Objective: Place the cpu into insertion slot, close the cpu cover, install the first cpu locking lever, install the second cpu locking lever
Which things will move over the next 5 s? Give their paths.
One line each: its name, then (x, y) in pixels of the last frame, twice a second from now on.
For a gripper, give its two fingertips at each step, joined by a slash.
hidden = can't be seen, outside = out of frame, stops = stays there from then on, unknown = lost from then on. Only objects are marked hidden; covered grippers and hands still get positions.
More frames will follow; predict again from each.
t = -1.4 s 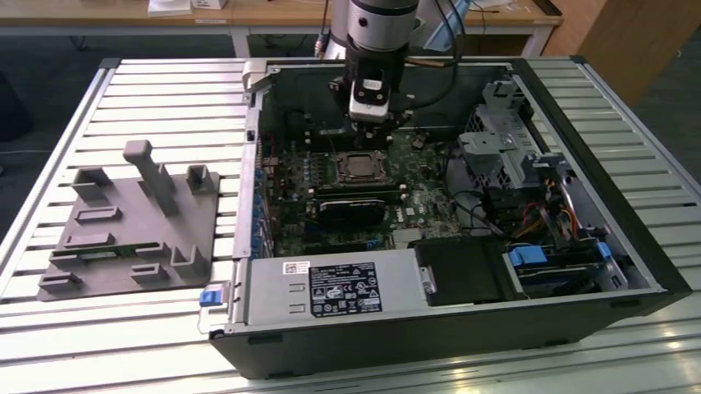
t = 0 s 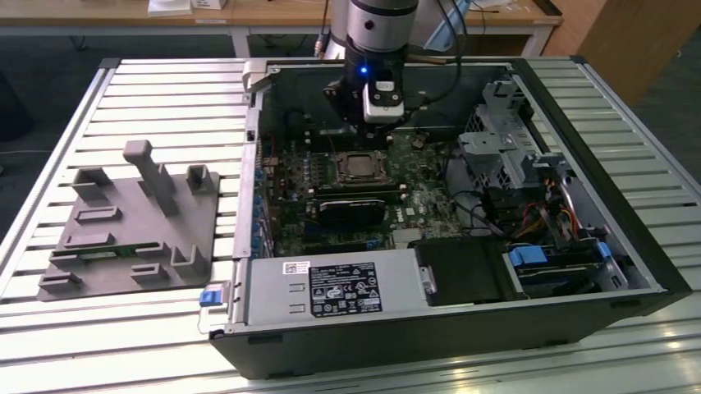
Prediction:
gripper: (361, 150)/(361, 150) (361, 151)/(361, 151) (361, 151)/(361, 151) (362, 152)/(361, 152) (362, 152)/(362, 152) (362, 153)/(361, 153) (358, 154)/(357, 154) (357, 154)/(357, 154) (351, 155)/(350, 155) (345, 156)/(345, 156) (343, 156)/(342, 156)

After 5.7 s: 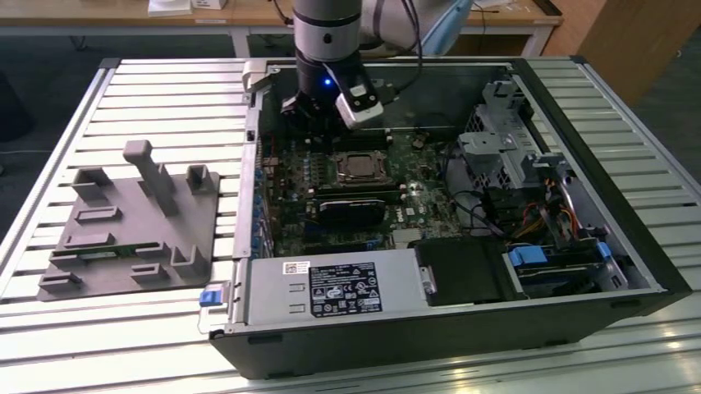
metal cpu locking lever: (332, 144) (332, 144) (332, 144) (332, 144) (332, 144) (333, 144) (335, 144) (342, 144) (348, 144) (354, 144) (354, 144)
gripper: (328, 156)/(328, 156) (325, 154)/(324, 154) (324, 149)/(323, 149) (320, 144)/(319, 144) (319, 140)/(318, 140) (319, 139)/(319, 139) (323, 139)/(323, 139) (331, 138)/(330, 138) (339, 138)/(339, 138) stops

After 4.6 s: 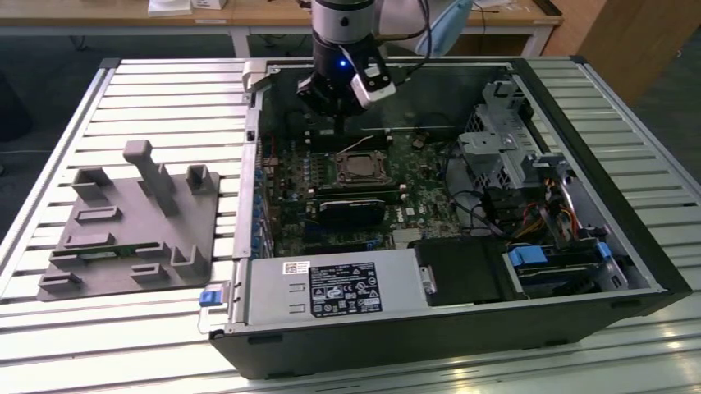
gripper: (339, 136)/(339, 136) (339, 137)/(338, 137) (343, 138)/(343, 138) (346, 139)/(346, 139) (347, 142)/(347, 142) (352, 142)/(351, 142) (355, 142)/(355, 142) (357, 141)/(356, 141) (360, 141)/(359, 141) (363, 142)/(363, 142) (364, 145)/(364, 145)

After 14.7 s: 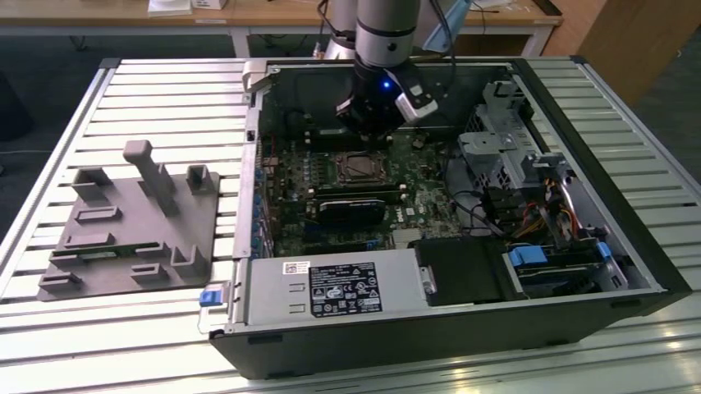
gripper: (370, 153)/(369, 153) (370, 154)/(369, 154) (370, 149)/(370, 149) (371, 144)/(371, 144) (372, 148)/(372, 148) (373, 154)/(373, 154) (373, 159)/(373, 159) (373, 162)/(373, 162) (374, 165)/(373, 165) (374, 168)/(374, 168) (375, 172)/(374, 172)

